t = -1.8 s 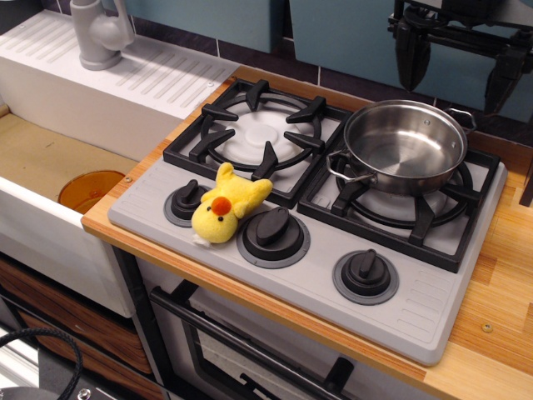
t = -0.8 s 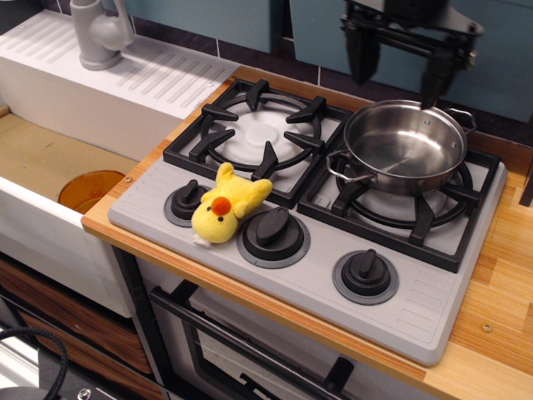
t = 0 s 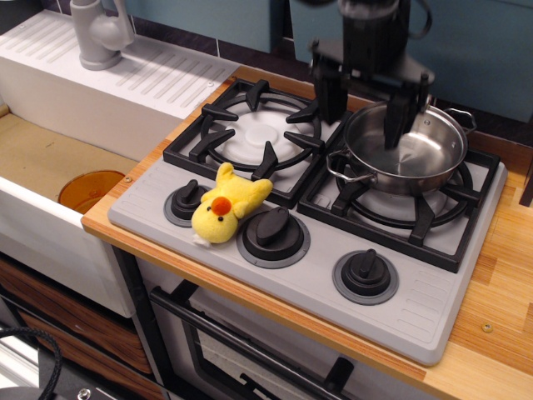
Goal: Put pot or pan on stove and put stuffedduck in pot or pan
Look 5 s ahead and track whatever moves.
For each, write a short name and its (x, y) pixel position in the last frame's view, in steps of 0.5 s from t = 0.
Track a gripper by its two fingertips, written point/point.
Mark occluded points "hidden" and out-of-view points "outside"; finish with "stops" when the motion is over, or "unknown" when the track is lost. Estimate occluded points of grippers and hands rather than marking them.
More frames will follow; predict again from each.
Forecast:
steel pot with two handles: (405, 148) (415, 150) (424, 153) (436, 167) (445, 172) (417, 130) (365, 100) (309, 86) (263, 93) (239, 99) (228, 102)
black robot gripper: (331, 123)/(391, 149) (342, 147)/(402, 169) (351, 159)/(392, 174) (366, 168)/(389, 177) (376, 163)/(391, 169) (350, 121)/(364, 128) (308, 91)/(321, 98) (256, 83)/(269, 89) (217, 88)/(231, 94) (195, 91)/(215, 102) (181, 93)/(210, 110)

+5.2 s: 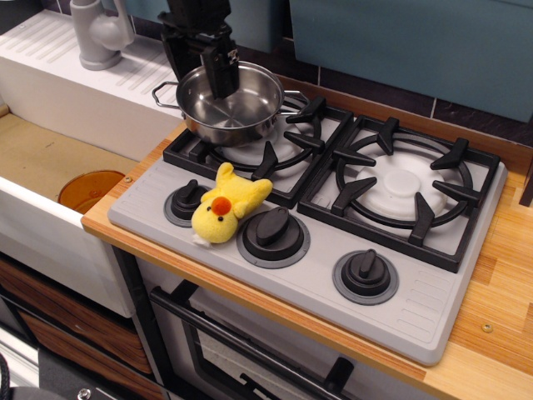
yellow stuffed duck: (228, 204) (228, 204) (228, 204) (228, 204) (228, 204) (228, 204) (228, 204) (228, 204) (225, 203) (223, 203) (215, 183)
black robot gripper: (185, 86)/(222, 99) (189, 59)/(227, 71) (191, 53)/(227, 65) (183, 57)/(226, 75) (175, 62)/(224, 86) (169, 97)/(219, 126) (162, 154)/(213, 187) (191, 174)/(240, 209) (208, 188)/(256, 220) (217, 190)/(252, 214) (212, 169)/(243, 190)

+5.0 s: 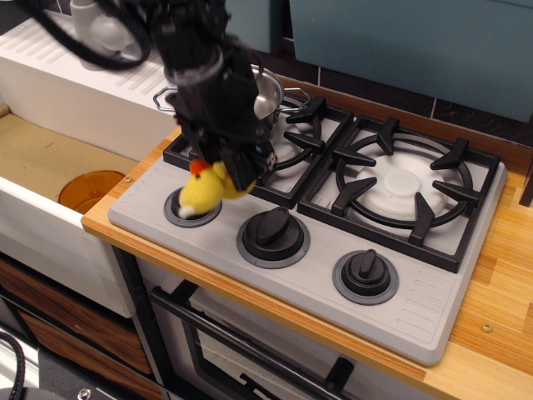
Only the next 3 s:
yellow stuffed duck: (215, 183) (218, 113) (236, 61) (234, 64) (232, 67) (248, 83) (254, 102)
black robot gripper: (212, 169)/(243, 190) (212, 103)/(245, 123) (230, 54)/(261, 71) (222, 54)/(254, 68) (213, 54)/(247, 66) (218, 43)/(256, 56) (219, 32)/(261, 45)

